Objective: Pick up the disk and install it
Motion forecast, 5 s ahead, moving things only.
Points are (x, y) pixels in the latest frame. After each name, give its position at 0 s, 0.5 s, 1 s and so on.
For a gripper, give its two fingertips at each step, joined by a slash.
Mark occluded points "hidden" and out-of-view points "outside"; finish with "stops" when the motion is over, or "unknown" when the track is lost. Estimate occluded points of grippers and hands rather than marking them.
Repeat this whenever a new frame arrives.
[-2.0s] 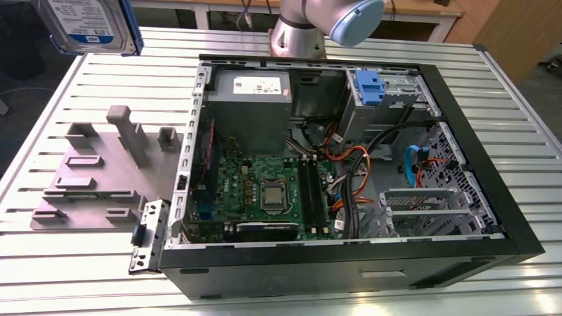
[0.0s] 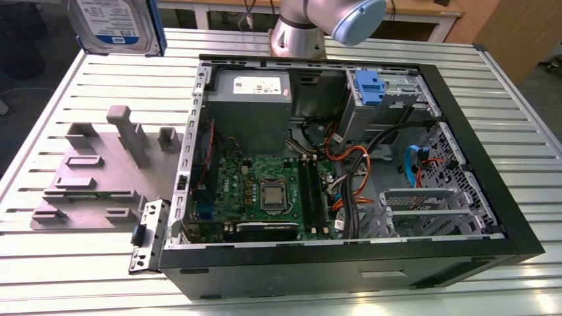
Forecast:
hard disk in blue caddy: (112, 19) (120, 19) (129, 19) (137, 20) (145, 20) (153, 20) (161, 20) (162, 20) (164, 20) (165, 20) (169, 20)

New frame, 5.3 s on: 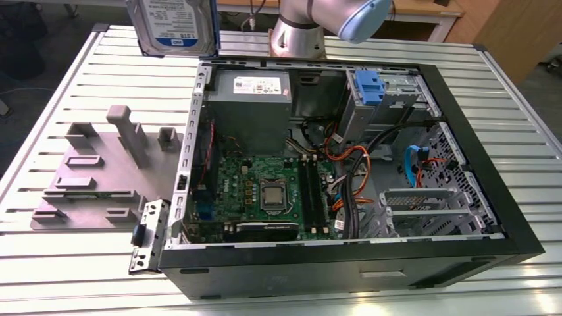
hard disk in blue caddy: (172, 20) (176, 20) (180, 20) (184, 20) (189, 20) (195, 20) (202, 20) (207, 20) (212, 20) (216, 20) (222, 20)

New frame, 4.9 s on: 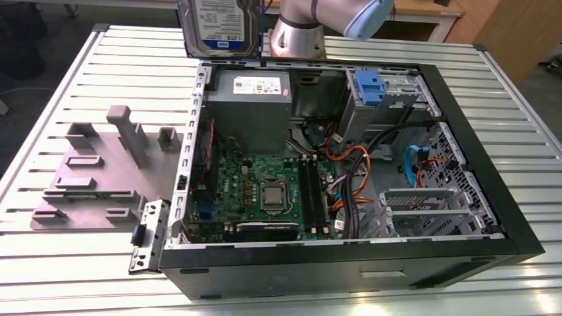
hard disk in blue caddy: (220, 20) (226, 20) (231, 20) (238, 20) (244, 20) (251, 21) (257, 21) (263, 21) (269, 21) (277, 21) (281, 21)

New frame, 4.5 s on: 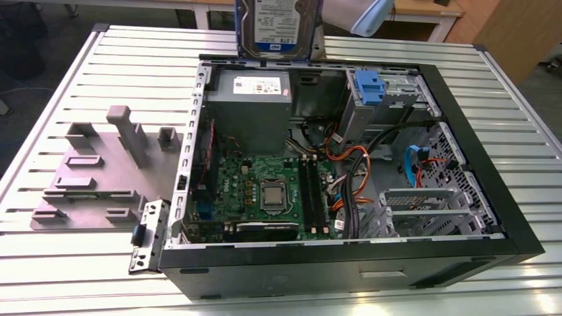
hard disk in blue caddy: (277, 21) (281, 21) (284, 22) (288, 22) (292, 22) stops

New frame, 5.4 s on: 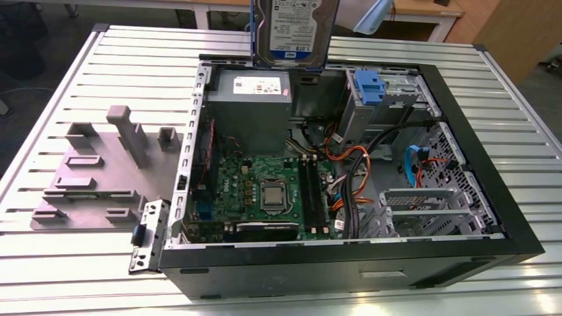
hard disk in blue caddy: (293, 26) (293, 27) (294, 28) (294, 28) (294, 29) (295, 30) (295, 32) (296, 34) (297, 36) (298, 38) (299, 41)

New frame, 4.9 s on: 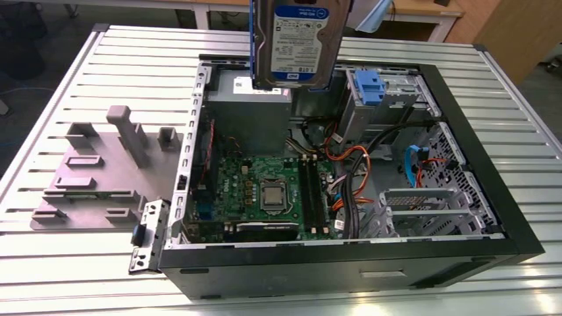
hard disk in blue caddy: (299, 40) (299, 42) (300, 43) (300, 44) (301, 44) (301, 45) (302, 46) (302, 47) (303, 48) stops
robot gripper: (305, 3)/(304, 0) (306, 4)/(305, 0) (306, 6)/(305, 0) (306, 7)/(306, 1) (307, 8)/(306, 1) (307, 9)/(307, 2) (308, 11)/(307, 4) (308, 14)/(307, 6) (309, 16)/(308, 8) (309, 19)/(308, 11) (310, 22)/(309, 13)

